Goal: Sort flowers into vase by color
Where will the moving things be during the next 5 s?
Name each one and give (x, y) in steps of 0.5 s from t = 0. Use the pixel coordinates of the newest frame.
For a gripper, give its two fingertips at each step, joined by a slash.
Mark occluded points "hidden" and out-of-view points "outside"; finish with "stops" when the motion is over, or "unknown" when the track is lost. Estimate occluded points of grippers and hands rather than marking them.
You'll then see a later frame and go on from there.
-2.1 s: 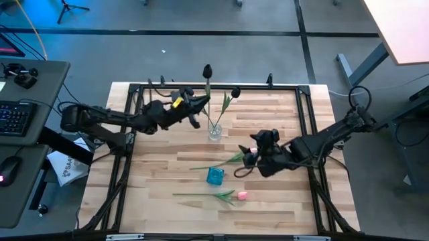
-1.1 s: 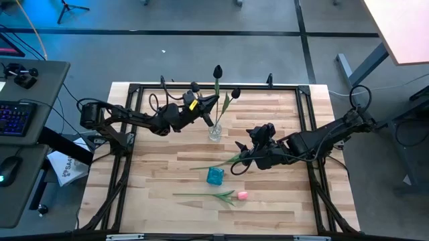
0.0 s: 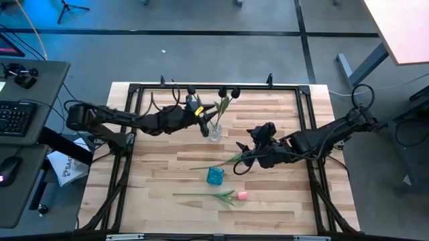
pink tulip: (230, 160) (230, 160) (230, 160) (230, 160) (230, 160) (230, 160) (230, 160) (232, 151) (231, 146) (227, 147) (222, 148)
blue square vase: (215, 176) (215, 176) (215, 176) (215, 177) (216, 179) (217, 189) stops
robot's left gripper: (215, 106)/(218, 111) (203, 117)/(206, 126) (208, 153)/(209, 161) (220, 153)/(221, 160) (217, 161)/(218, 169) (221, 158)/(222, 167) (228, 157)/(229, 164) (228, 158)/(229, 163) (229, 136)/(229, 136) (211, 142)/(211, 142) (217, 153)/(217, 153)
robot's right gripper: (236, 142)/(246, 131) (240, 136)/(250, 123) (254, 147)/(263, 134) (261, 160)/(270, 148) (262, 160)/(271, 148) (262, 159)/(271, 147) (262, 157)/(271, 145) (262, 157)/(271, 145) (266, 151)/(275, 138) (268, 148)/(277, 135) (259, 143)/(268, 133)

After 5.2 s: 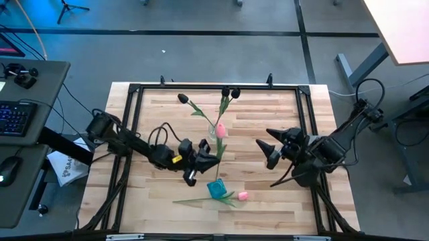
pink tulip: (220, 148) (229, 162) (230, 179) (232, 185) (234, 190) stops
pink tulip: (217, 198) (217, 198) (217, 198) (216, 198) (216, 199) (216, 199) (216, 199) (207, 204) (184, 217) (182, 166) (217, 135)
robot's left gripper: (220, 159)/(220, 159) (228, 169)/(228, 169) (225, 173)/(224, 181) (198, 167)/(197, 178) (193, 194)/(189, 204) (201, 197)/(199, 207) (200, 193)/(199, 202) (192, 202)/(192, 202) (170, 207)/(170, 207) (168, 176)/(168, 176) (215, 135)/(215, 135)
robot's right gripper: (257, 140)/(266, 130) (255, 138)/(265, 128) (254, 141)/(264, 130) (254, 141)/(264, 130) (254, 143)/(263, 131) (252, 144)/(261, 132) (253, 144)/(262, 132) (253, 144)/(263, 132) (254, 143)/(263, 131) (253, 143)/(263, 131) (236, 141)/(240, 125)

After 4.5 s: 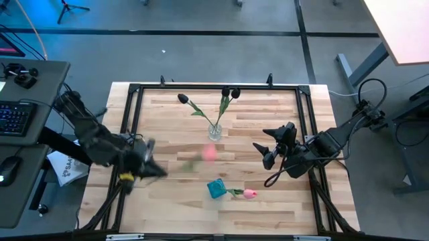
pink tulip: (182, 166) (217, 135) (241, 118) (240, 115) (256, 116) (254, 136) (238, 151) (225, 155) (219, 158) (223, 173) (224, 173)
robot's left gripper: (168, 176)/(168, 176) (215, 135)/(215, 135) (230, 133)/(230, 133) (230, 131)/(230, 131) (218, 125)/(219, 128) (187, 151)/(188, 156) (183, 151)/(184, 155) (183, 152)/(184, 156) (183, 151)/(184, 156) (182, 147)/(183, 151) (181, 146)/(183, 150)
robot's right gripper: (253, 143)/(263, 131) (236, 141)/(240, 125) (233, 127)/(237, 111) (235, 120)/(237, 113) (250, 112)/(250, 112) (253, 144)/(253, 144) (238, 143)/(238, 143) (218, 161)/(218, 161) (216, 162)/(216, 162) (219, 173)/(218, 166) (224, 174)/(221, 159)

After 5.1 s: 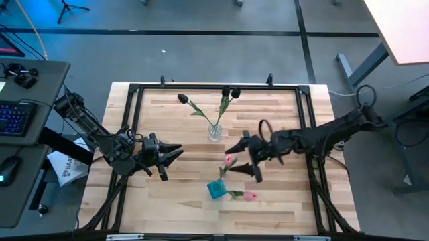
robot's left gripper: (181, 146)/(183, 150) (188, 141)/(189, 145) (194, 122)/(194, 122) (180, 135)/(180, 135) (177, 138)/(177, 138) stops
robot's right gripper: (228, 171)/(224, 155) (254, 148)/(252, 135) (261, 134)/(262, 133) (264, 138)/(264, 137) (265, 139)/(265, 139) (274, 151)/(274, 151) (272, 152)/(272, 152) (275, 143)/(275, 143) (273, 140)/(273, 140) (270, 142)/(270, 142) (269, 141)/(269, 141)

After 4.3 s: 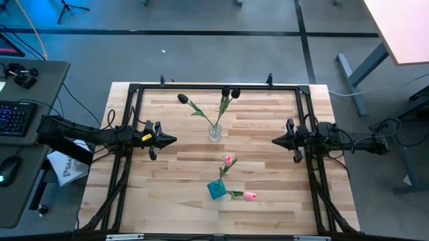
robot's left gripper: (177, 140)/(177, 140) (177, 140)/(177, 140) (177, 140)/(177, 140) (175, 139)/(175, 139) (161, 130)/(161, 130) (160, 130)/(160, 130) (168, 137)/(168, 137) stops

